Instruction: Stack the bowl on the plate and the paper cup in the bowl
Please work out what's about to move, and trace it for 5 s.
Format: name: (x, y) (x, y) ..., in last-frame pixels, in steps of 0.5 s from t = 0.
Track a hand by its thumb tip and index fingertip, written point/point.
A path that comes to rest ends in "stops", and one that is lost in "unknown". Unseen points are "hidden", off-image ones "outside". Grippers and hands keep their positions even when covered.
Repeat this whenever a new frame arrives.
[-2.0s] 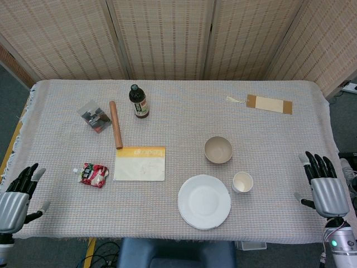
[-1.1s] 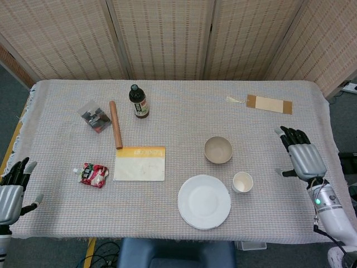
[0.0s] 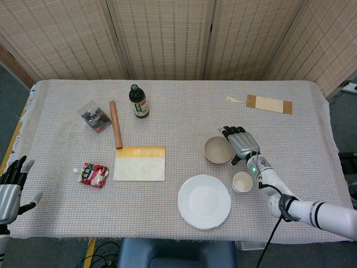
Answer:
beige bowl: (218, 150) (218, 150) (218, 150) (217, 151) (211, 154) (200, 161) (200, 179) (204, 194) (206, 198) stops
right robot hand: (229, 164)/(219, 130) (221, 165)/(213, 132) (219, 166)/(210, 133) (217, 166)/(208, 134) (211, 170)/(201, 136) (202, 178)/(188, 142) (205, 197)/(184, 162) (210, 210)/(186, 178) (212, 215)/(188, 183) stops

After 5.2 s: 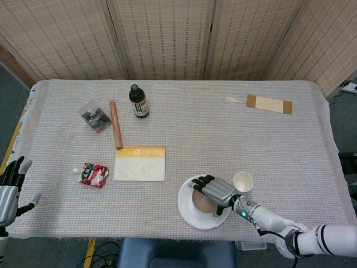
white paper cup: (243, 183) (243, 183) (243, 183) (243, 183) (243, 183) (243, 183) (240, 181) (230, 181) (214, 191) (210, 195) (210, 196)
left robot hand: (40, 194)/(31, 161) (40, 194)/(32, 161) (42, 194)/(34, 161) (45, 194)/(38, 161) (46, 194)/(39, 161) (45, 194)/(38, 161) (45, 194)/(38, 161) (46, 195)/(41, 162) (44, 195)/(37, 162) (42, 195)/(33, 162) (41, 194)/(31, 161)
right robot hand: (213, 216)/(189, 185) (216, 214)/(189, 183) (227, 201)/(201, 167) (247, 192)/(225, 157) (256, 196)/(235, 164) (253, 195)/(236, 168) (248, 191)/(234, 169) (237, 191)/(224, 169) (223, 201)/(207, 180) (219, 204)/(203, 183) (219, 205)/(199, 181)

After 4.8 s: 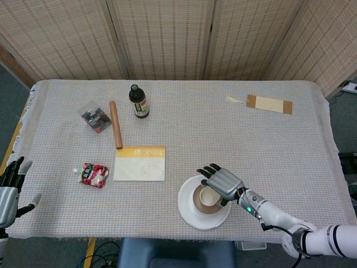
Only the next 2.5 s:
left robot hand: (41, 194)/(31, 161) (41, 194)/(31, 161) (42, 194)/(35, 162) (54, 196)/(50, 163) (57, 196)/(55, 163) (60, 195)/(59, 163)
right robot hand: (218, 204)/(202, 184) (221, 207)/(195, 175) (231, 193)/(210, 156) (282, 181)/(274, 144) (307, 184)/(313, 147) (313, 187)/(324, 147)

